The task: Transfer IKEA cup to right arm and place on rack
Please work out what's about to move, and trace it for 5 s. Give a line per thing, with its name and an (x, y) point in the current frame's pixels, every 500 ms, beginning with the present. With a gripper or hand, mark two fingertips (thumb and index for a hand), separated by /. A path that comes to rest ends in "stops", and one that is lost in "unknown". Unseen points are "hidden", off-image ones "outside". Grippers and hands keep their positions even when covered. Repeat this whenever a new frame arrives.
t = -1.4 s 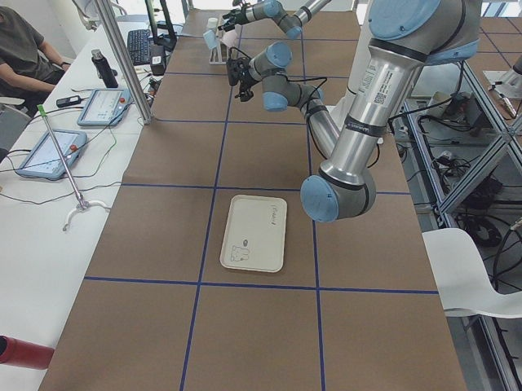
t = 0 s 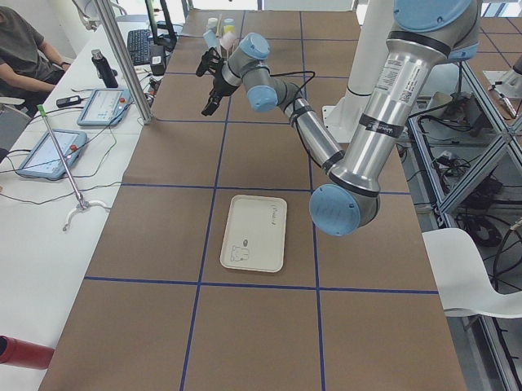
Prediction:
hand on the right: (66, 68)/(71, 67) (66, 68)/(71, 67) (66, 68)/(71, 67) (66, 68)/(71, 66) (67, 67)/(72, 63) (68, 66)/(73, 60) (68, 65)/(73, 60) (68, 64)/(72, 62) (65, 66)/(69, 65) (61, 67)/(65, 70) (3, 20)/(0, 14)
robot's left gripper: (200, 118)/(209, 102) (169, 150)/(187, 136) (151, 180)/(172, 164) (159, 212)/(180, 192) (171, 258)/(189, 235) (160, 262)/(179, 239) (175, 283)/(193, 258) (190, 283)/(205, 257) (192, 281)/(207, 254) (199, 280)/(212, 253) (201, 279)/(214, 252)
robot's right gripper: (233, 3)/outside (246, 0)/outside outside outside (259, 3)/outside (259, 4)/outside (259, 4)/outside stops

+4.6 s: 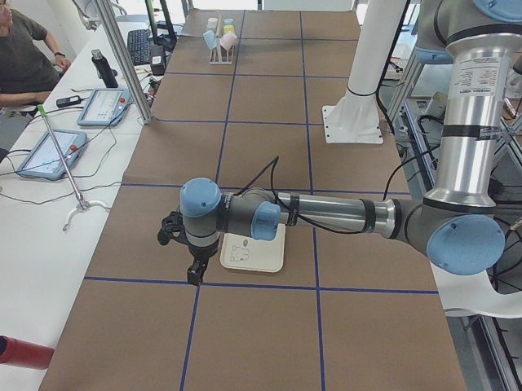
hand on the right: (60, 68)/(64, 72) (4, 21)/(0, 15) (6, 24)/(1, 18) (11, 26)/(4, 20) outside outside outside outside outside outside outside
robot's left gripper: (200, 280)/(213, 253) (201, 279)/(214, 251) (201, 279)/(213, 251) (200, 278)/(213, 251) (200, 278)/(213, 251) (199, 278)/(212, 251) (198, 277)/(211, 250) (198, 277)/(211, 249) (197, 274)/(204, 246) stops

